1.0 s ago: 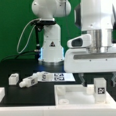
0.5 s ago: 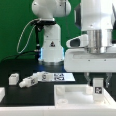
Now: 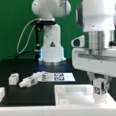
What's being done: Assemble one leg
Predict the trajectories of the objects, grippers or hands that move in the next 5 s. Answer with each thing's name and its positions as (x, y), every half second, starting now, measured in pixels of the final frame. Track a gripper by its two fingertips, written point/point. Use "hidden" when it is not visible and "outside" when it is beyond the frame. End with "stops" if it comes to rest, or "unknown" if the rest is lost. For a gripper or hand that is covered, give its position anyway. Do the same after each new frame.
gripper: (96, 86)/(104, 88) (100, 86)/(102, 88) (93, 85)/(109, 89) (90, 87)/(111, 88) (92, 89)/(107, 89) (95, 88)/(104, 90) (97, 88)/(99, 90) (96, 87)/(100, 92) (96, 86)/(114, 90) (90, 88)/(111, 89) (96, 89)/(105, 89)

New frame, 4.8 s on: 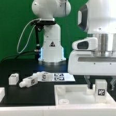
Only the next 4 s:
gripper: (91, 89)/(110, 89) (96, 89)/(106, 90) (98, 88)/(106, 91) (101, 89)/(104, 91) (98, 87)/(111, 92) (94, 88)/(113, 91) (91, 89)/(114, 90) (97, 89)/(106, 90) (97, 88)/(103, 91)

